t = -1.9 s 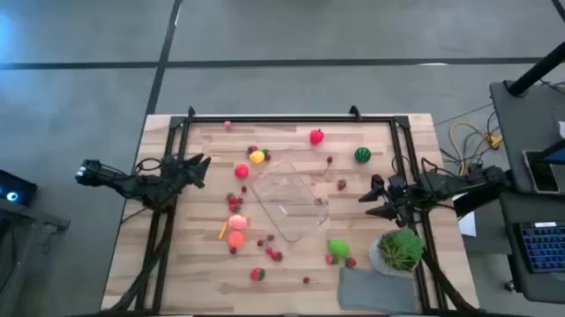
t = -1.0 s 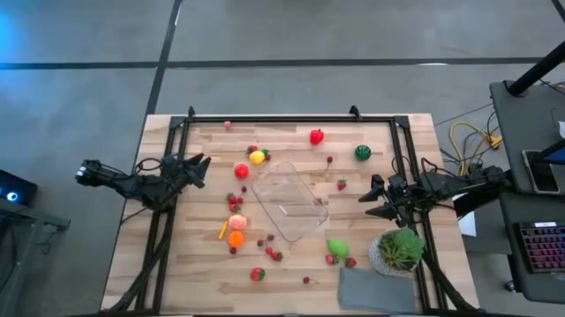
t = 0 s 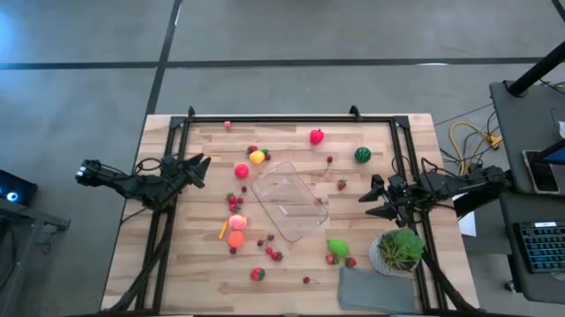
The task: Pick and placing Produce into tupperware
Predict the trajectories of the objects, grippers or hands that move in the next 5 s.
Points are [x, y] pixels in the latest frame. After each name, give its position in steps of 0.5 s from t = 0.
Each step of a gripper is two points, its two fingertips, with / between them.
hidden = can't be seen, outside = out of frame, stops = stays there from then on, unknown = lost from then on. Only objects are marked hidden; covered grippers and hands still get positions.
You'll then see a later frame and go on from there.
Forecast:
robot's right gripper: [364, 212]/[358, 201] [363, 208]/[358, 197] [360, 171]/[364, 162] [360, 171]/[363, 162] [367, 162]/[367, 158] [383, 166]/[383, 153] [381, 167]/[385, 152] [379, 149]/[383, 141] [366, 157]/[371, 144] [371, 123]/[385, 116] [365, 152]/[377, 148]

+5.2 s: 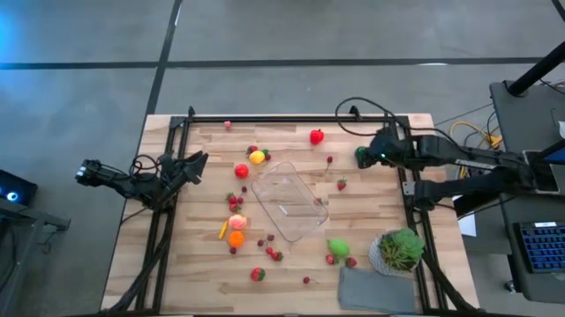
robot's right gripper: [363, 152]/[375, 150] [355, 148]/[368, 146] [345, 141]/[357, 137] [350, 144]/[362, 139] [362, 155]/[374, 148] [364, 150]/[379, 141] [358, 152]/[376, 151] [360, 152]/[378, 154] [357, 153]/[374, 153] [355, 154]/[372, 153] [356, 158]/[373, 156]

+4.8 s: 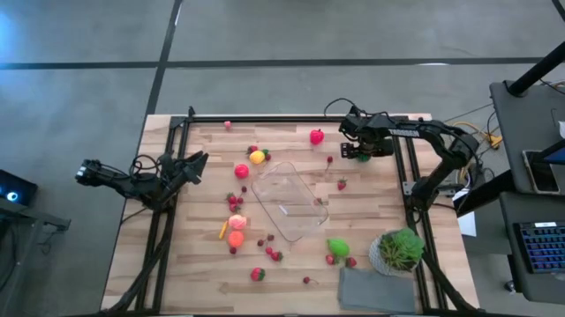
robot's right gripper: [355, 157]/[372, 156] [357, 156]/[373, 154] [358, 152]/[375, 149] [357, 151]/[373, 148] [358, 150]/[372, 149] [358, 151]/[374, 149] [358, 151]/[374, 149] [355, 153]/[371, 151] [355, 154]/[371, 152] [356, 154]/[371, 152] [347, 154]/[362, 151]

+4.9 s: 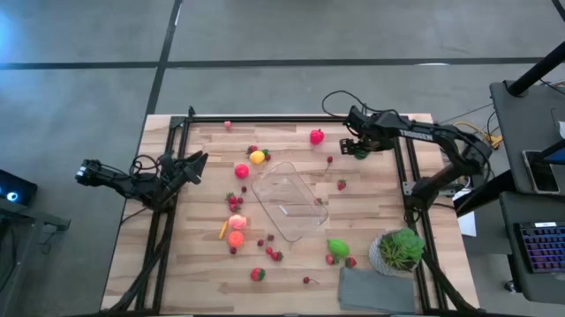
toy watermelon: [360, 152] [328, 169] [295, 186] [275, 201] stops
robot's left gripper: [203, 153]/[208, 155] [203, 153]/[208, 155] [203, 153]/[208, 155] [203, 153]/[208, 155] [211, 159]/[216, 165] [220, 164]/[227, 173] [221, 141]/[230, 146] [224, 130]/[234, 131] [219, 126]/[230, 128] stops
robot's right gripper: [352, 152]/[367, 151] [311, 164]/[322, 158] [289, 193]/[296, 183] [282, 184]/[293, 170] [283, 160]/[298, 146] [290, 153]/[305, 138] [294, 152]/[309, 139] [302, 153]/[319, 141] [303, 150]/[321, 138] [306, 145]/[323, 133] [308, 142]/[324, 130]

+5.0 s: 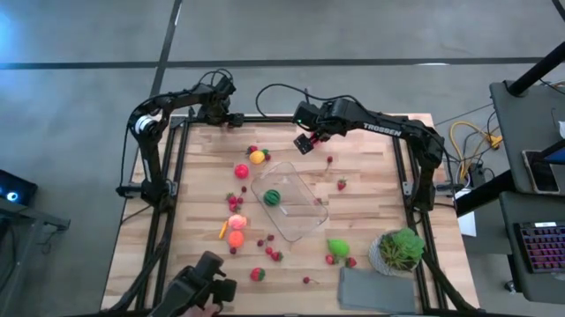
robot's left gripper: [221, 126]/[230, 127] [226, 122]/[231, 122] [230, 125]/[234, 126] [261, 141]/[263, 144] [279, 176]/[281, 181] [283, 190]/[290, 202] [279, 218]/[285, 231] [265, 213]/[269, 229] [241, 185]/[243, 201] [233, 184]/[234, 198] [234, 184]/[236, 198]
robot's right gripper: [308, 142]/[324, 130] [308, 142]/[325, 130] [308, 142]/[325, 129] [315, 128]/[334, 118] [340, 138]/[362, 130] [344, 172]/[363, 158] [360, 234]/[371, 213] [343, 262]/[351, 240] [336, 253]/[345, 233] [337, 257]/[346, 239] [339, 254]/[347, 239]

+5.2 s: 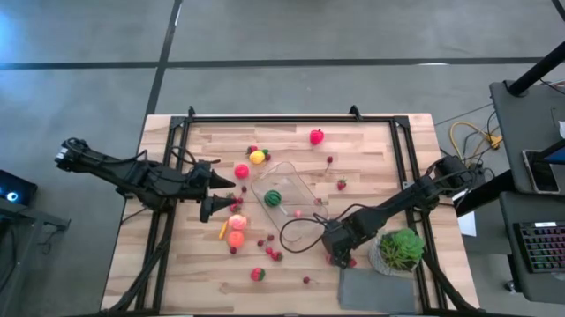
small pink toy peach: [298, 213] [298, 213] [298, 213] [297, 216] [296, 225] stops
light green toy fruit: hidden hidden [325, 230] [302, 197] [290, 185] [285, 182] stops
robot's left gripper: [235, 185]/[237, 199] [231, 182]/[232, 196] [220, 178]/[223, 191] [219, 174]/[223, 187] [214, 163]/[221, 177] [221, 178]/[229, 190] [235, 160]/[240, 170] [233, 161]/[239, 170] [235, 161]/[241, 170] [239, 151]/[245, 166] [239, 154]/[241, 170]
robot's right gripper: [340, 255]/[346, 242] [336, 256]/[341, 246] [326, 239]/[332, 229] [301, 207]/[311, 196] [305, 191]/[320, 177] [320, 185]/[337, 173] [326, 185]/[344, 173] [330, 187]/[349, 176] [331, 187]/[349, 176] [332, 188]/[350, 177] [336, 185]/[353, 173]

